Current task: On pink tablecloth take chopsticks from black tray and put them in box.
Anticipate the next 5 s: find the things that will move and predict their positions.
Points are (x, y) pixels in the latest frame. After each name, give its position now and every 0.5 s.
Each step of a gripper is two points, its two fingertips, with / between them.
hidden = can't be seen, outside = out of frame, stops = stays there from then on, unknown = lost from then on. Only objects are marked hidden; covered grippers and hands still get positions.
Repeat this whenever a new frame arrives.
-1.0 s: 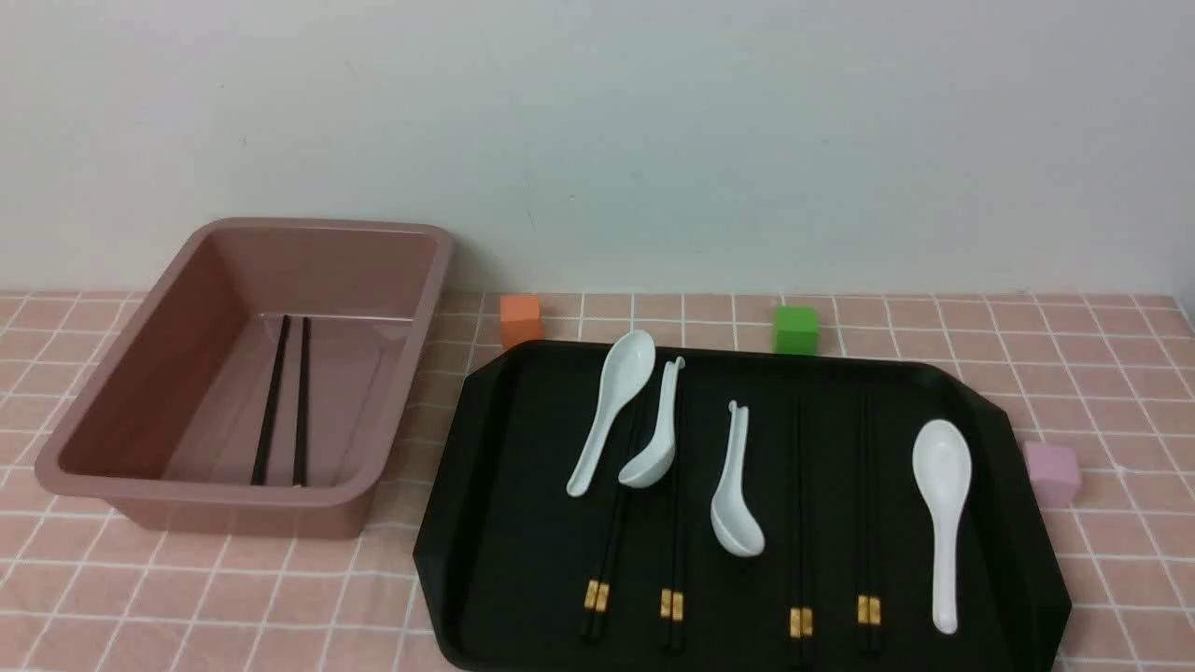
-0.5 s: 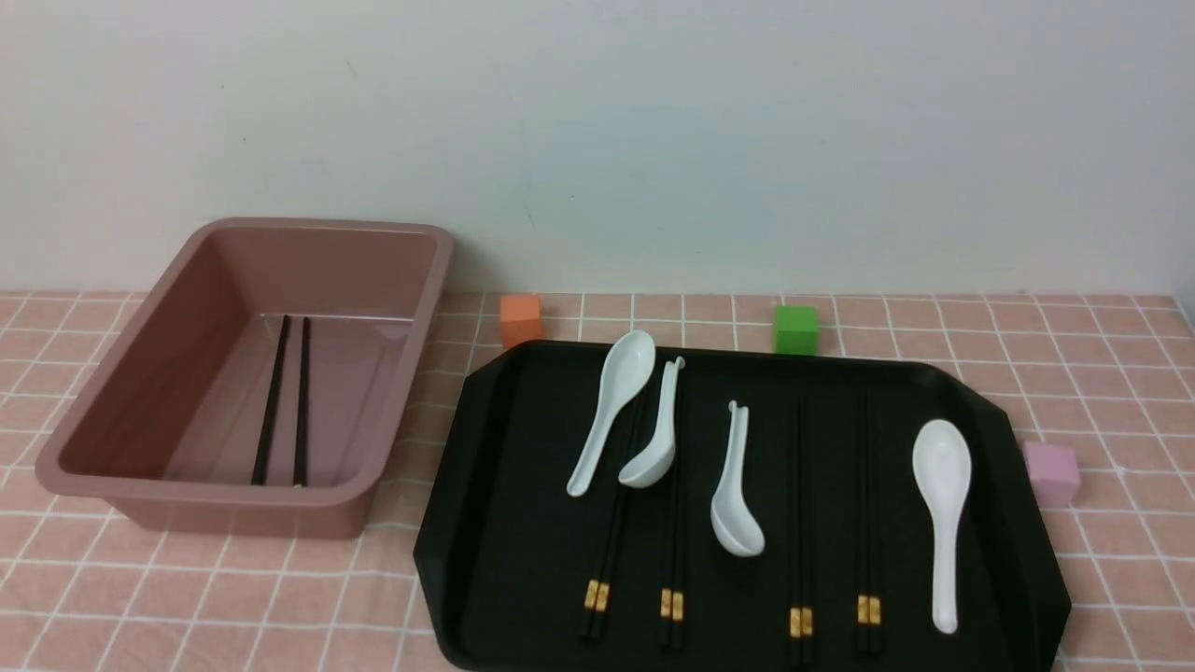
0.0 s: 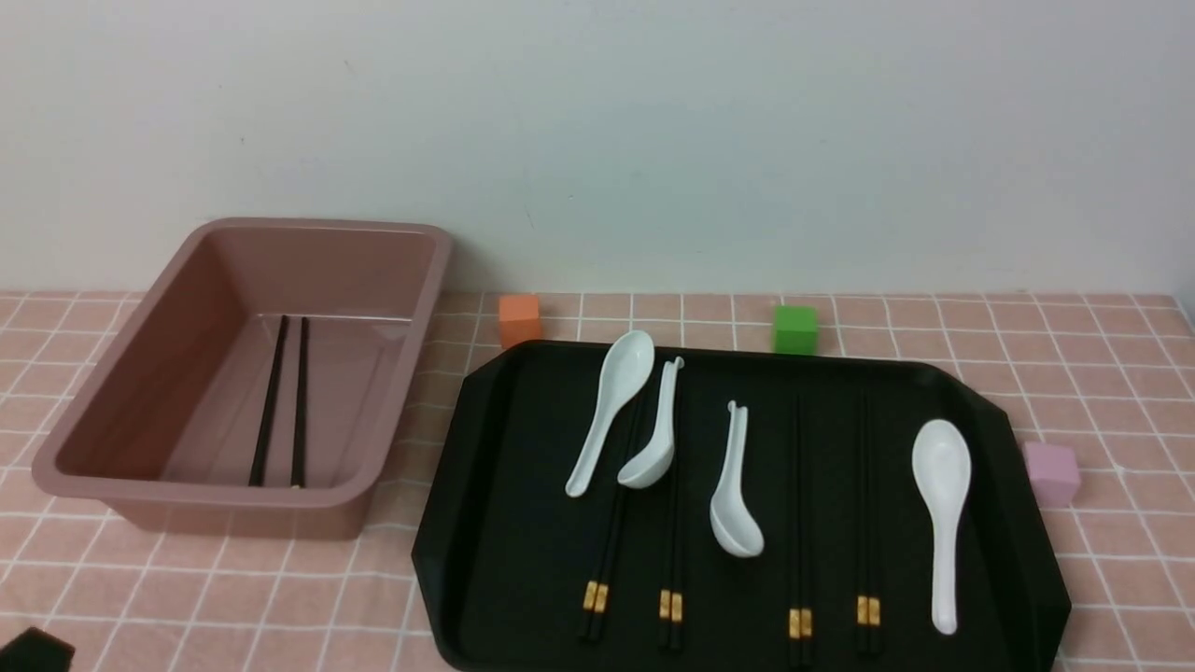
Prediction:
black chopstick pair with gold bands: (614, 508) (614, 508) (614, 508) (614, 508) (614, 508) (556, 477) (419, 411) (281, 344) (276, 327) (295, 382) (299, 396)
black chopstick pair with gold bands: (676, 517) (676, 517) (676, 517) (676, 517) (676, 517) (680, 518) (689, 519) (698, 521) stops
white soup spoon: (655, 435) (655, 435) (655, 435) (655, 435) (655, 435) (664, 432) (680, 433) (697, 435) stops
white soup spoon: (736, 493) (736, 493) (736, 493) (736, 493) (736, 493) (740, 495) (751, 499) (762, 503) stops
single black chopstick: (271, 399) (271, 399) hidden hidden (271, 399) (271, 399) (271, 399) (271, 399) (271, 399) (239, 396) (232, 396)
robot's left gripper: (54, 664)/(57, 655) (191, 666)/(191, 666) (464, 603)/(464, 603) (584, 593)/(610, 601) (571, 569)/(625, 589) (589, 571)/(607, 576) (581, 458)/(602, 462) (258, 406)/(281, 407) (249, 400)/(271, 401) (237, 376)/(284, 379) (45, 320)/(45, 320)

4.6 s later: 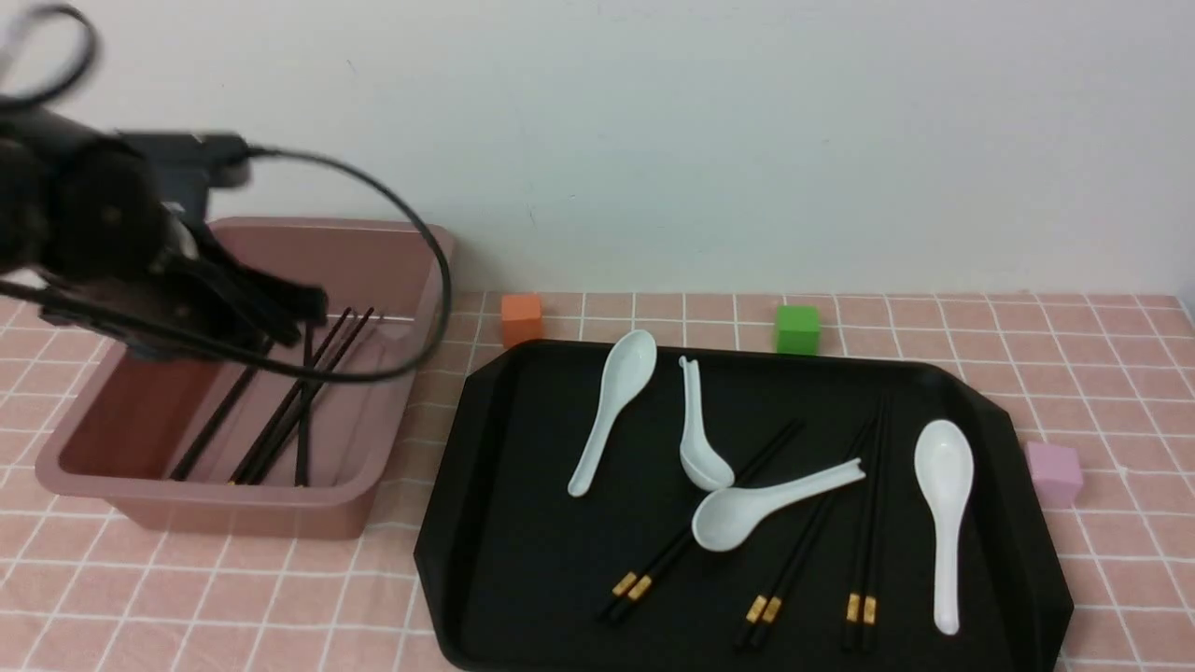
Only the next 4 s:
robot's left gripper: (226, 352)/(264, 352) outside outside outside outside outside stops

